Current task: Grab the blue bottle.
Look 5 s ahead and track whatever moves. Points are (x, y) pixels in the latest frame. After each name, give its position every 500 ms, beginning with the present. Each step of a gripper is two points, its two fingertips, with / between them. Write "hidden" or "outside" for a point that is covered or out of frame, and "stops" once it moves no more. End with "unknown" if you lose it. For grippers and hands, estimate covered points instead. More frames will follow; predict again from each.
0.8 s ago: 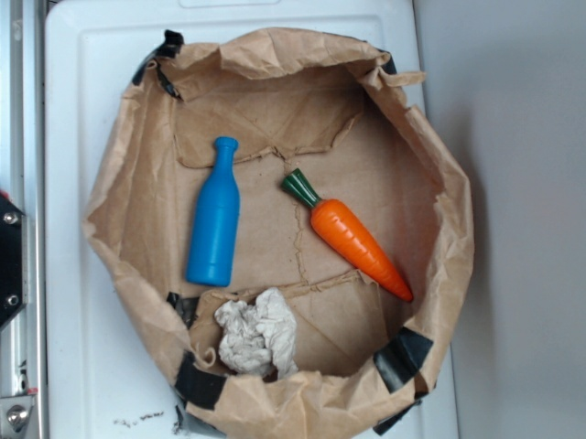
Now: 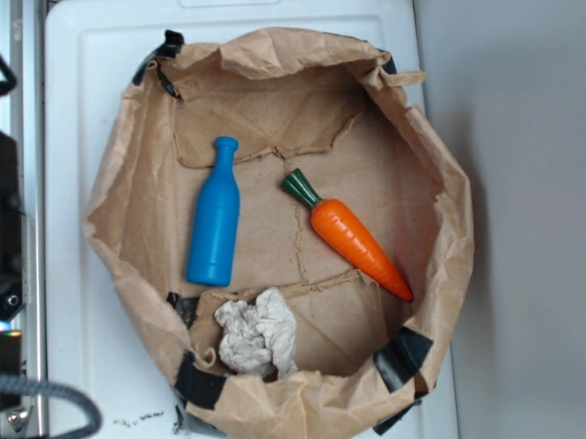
blue plastic bottle: (215, 217) (215, 217) (215, 217) (215, 217) (215, 217) (215, 217) (215, 217) (215, 217) (215, 217) (215, 217) (259, 215)
robot's right gripper: outside (51, 196)/(53, 340) (127, 216)/(137, 344) (127, 215)/(136, 344) (217, 216)/(256, 322) (198, 203)/(283, 265) (210, 168)/(287, 227) (179, 169)/(246, 230) (170, 166)/(234, 227) (170, 166)/(234, 227) (235, 177)/(296, 229)

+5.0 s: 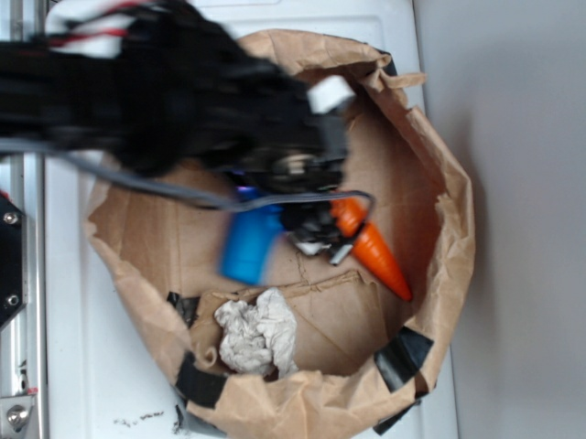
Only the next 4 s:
blue plastic bottle: (259, 215) (335, 221) (350, 222) (348, 220) (334, 214) (318, 207) (293, 193) (297, 199) (281, 205)
orange toy carrot: (359, 231) (422, 202) (436, 196) (434, 196) (410, 192) (382, 188) (364, 186) (377, 179) (357, 157)
robot's right gripper: (235, 177)/(296, 229) (342, 184)/(387, 226) (339, 180)/(391, 229) (337, 179)/(389, 229) (298, 174)/(360, 226) (273, 170)/(344, 220) (256, 170)/(321, 213) (270, 177)/(325, 212) (253, 186)/(313, 243)

